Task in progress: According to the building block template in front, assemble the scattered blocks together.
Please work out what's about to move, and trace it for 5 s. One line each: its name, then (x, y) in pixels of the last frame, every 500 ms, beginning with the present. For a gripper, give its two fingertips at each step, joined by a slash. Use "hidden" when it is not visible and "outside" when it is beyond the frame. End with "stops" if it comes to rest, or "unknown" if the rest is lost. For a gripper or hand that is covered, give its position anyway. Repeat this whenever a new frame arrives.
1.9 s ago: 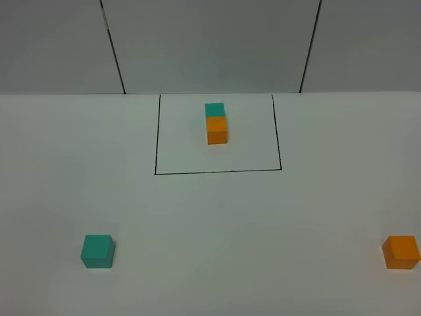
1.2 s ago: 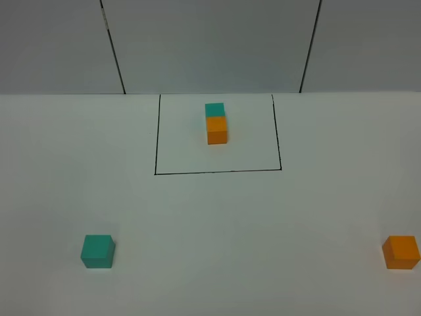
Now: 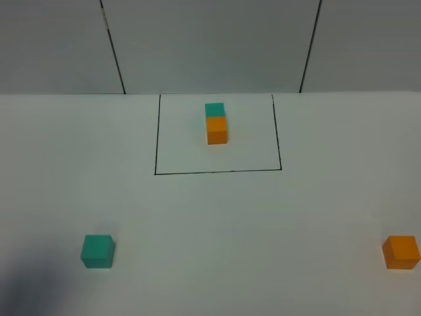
teal cube: (98, 251) (98, 251) (98, 251) (98, 251) (98, 251) (98, 254) (112, 215) (143, 193) (180, 192) (207, 192) (210, 194)
left gripper: outside (11, 240)/(59, 247) (46, 228)/(104, 238) (66, 240)/(123, 249) (73, 250)/(128, 258) (79, 255)/(119, 261) (103, 210)/(126, 222) (140, 188)/(153, 205) (179, 187)/(184, 208) (207, 187)/(207, 210) (209, 187)/(208, 211)

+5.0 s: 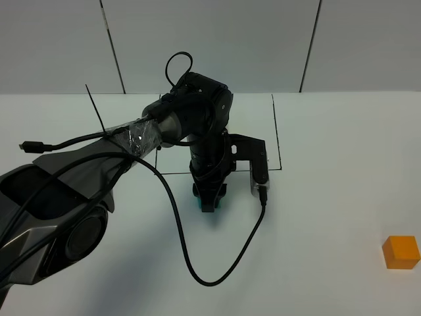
left gripper: (209, 188)/(208, 211) (210, 175)/(213, 211) (190, 144)/(199, 173) (98, 85)/(121, 109) (21, 70)/(49, 89) outside outside outside outside outside outside

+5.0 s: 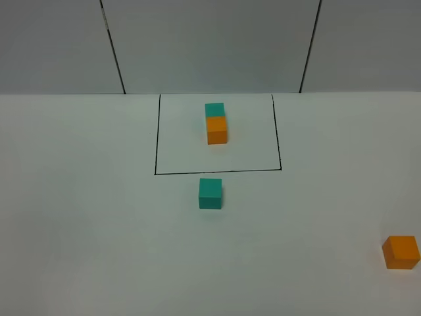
orange cube: (401, 252) (401, 252) (401, 252) (401, 252) (401, 252) (401, 252) (401, 252) (401, 252) (402, 252) (361, 209) (295, 180)
right gripper: outside outside outside outside outside (399, 264)/(420, 266) (374, 243)/(420, 242) (374, 258)/(420, 257) (389, 263)/(419, 262) (359, 234)/(373, 213) (303, 202)/(301, 176)

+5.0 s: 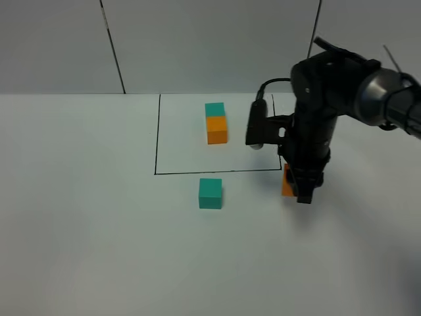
orange cube: (295, 180) (262, 191) (246, 194) (239, 194) (235, 194) (232, 195) (232, 195) stops
right gripper: (303, 202)/(301, 176) (270, 208)/(267, 185) (254, 212)/(252, 188) (247, 214)/(245, 190) (243, 215)/(241, 191) (241, 217)/(239, 193) (241, 217)/(239, 193) (234, 213)/(236, 185) (253, 190)/(271, 157) (325, 151)/(363, 126) (357, 171)/(407, 151)

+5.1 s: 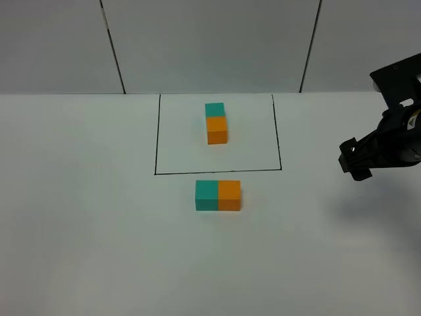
teal cube: (207, 196) (207, 196) (207, 196) (207, 196) (207, 196) (211, 186) (218, 174) (226, 170) hidden hidden hidden
orange cube: (229, 196) (229, 196) (229, 196) (229, 196) (229, 196) (230, 192) (232, 187) (225, 192) (218, 204) (218, 208) (219, 210)
right gripper: (359, 179)/(409, 160) (325, 179)/(350, 148) (233, 190)/(241, 155) (220, 208)/(227, 172) (215, 217)/(223, 181) (215, 206)/(229, 177) (214, 190)/(237, 171) (209, 189)/(239, 185) (204, 199)/(232, 200) (200, 205)/(236, 203) (195, 209)/(241, 205)

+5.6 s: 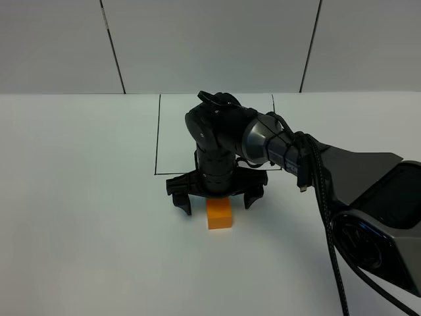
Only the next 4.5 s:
right gripper: (189, 215)/(247, 208) (187, 201)/(246, 193) (195, 174)/(254, 165) (246, 142)/(307, 132) (328, 126)/(381, 116) (379, 129)/(420, 120) outside outside outside outside

